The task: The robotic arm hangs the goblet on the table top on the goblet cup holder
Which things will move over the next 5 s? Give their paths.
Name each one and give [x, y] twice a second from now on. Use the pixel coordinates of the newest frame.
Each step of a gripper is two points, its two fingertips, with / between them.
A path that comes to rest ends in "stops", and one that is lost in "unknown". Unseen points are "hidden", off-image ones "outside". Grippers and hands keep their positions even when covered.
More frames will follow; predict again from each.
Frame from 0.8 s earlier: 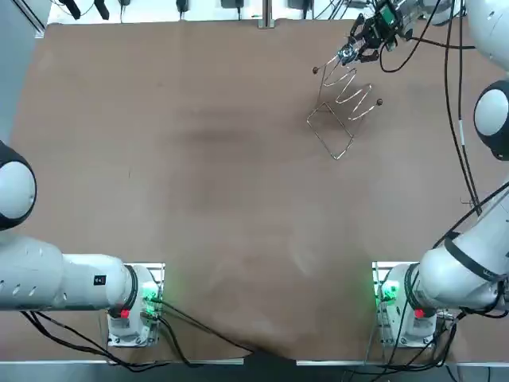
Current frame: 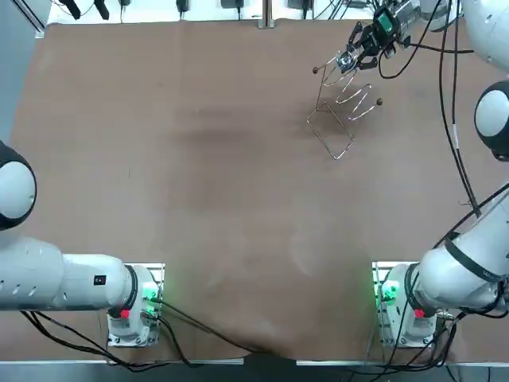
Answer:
clear glass goblet: [346, 62] [343, 63] [340, 63] [337, 64] [335, 66] [334, 69] [335, 69] [336, 77] [338, 88] [340, 96] [340, 99]
wire goblet holder: [342, 109] [342, 109] [341, 108] [341, 107] [340, 105] [340, 105] [340, 106] [342, 108] [346, 111] [349, 114] [350, 115]
right gripper: [340, 62]/[348, 69] [337, 62]/[344, 70] [334, 63]/[341, 70] [331, 63]/[339, 70] [329, 64]/[337, 72] [329, 67]/[337, 74] [330, 66]/[338, 75] [332, 64]/[343, 77] [335, 60]/[349, 79] [338, 58]/[354, 80] [342, 57]/[356, 81]

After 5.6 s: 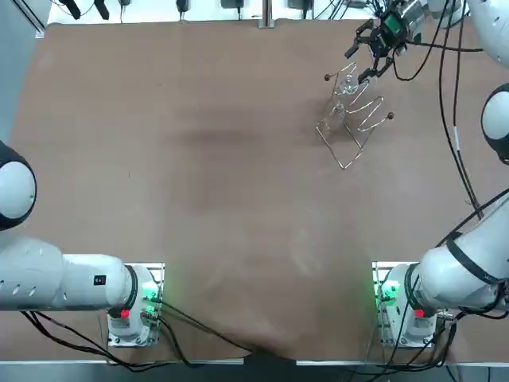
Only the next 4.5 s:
right gripper: [346, 56]/[360, 81] [348, 56]/[361, 80] [353, 53]/[367, 77] [368, 37]/[384, 60] [392, 31]/[414, 44] [406, 26]/[431, 33] [418, 20]/[444, 22] outside outside outside

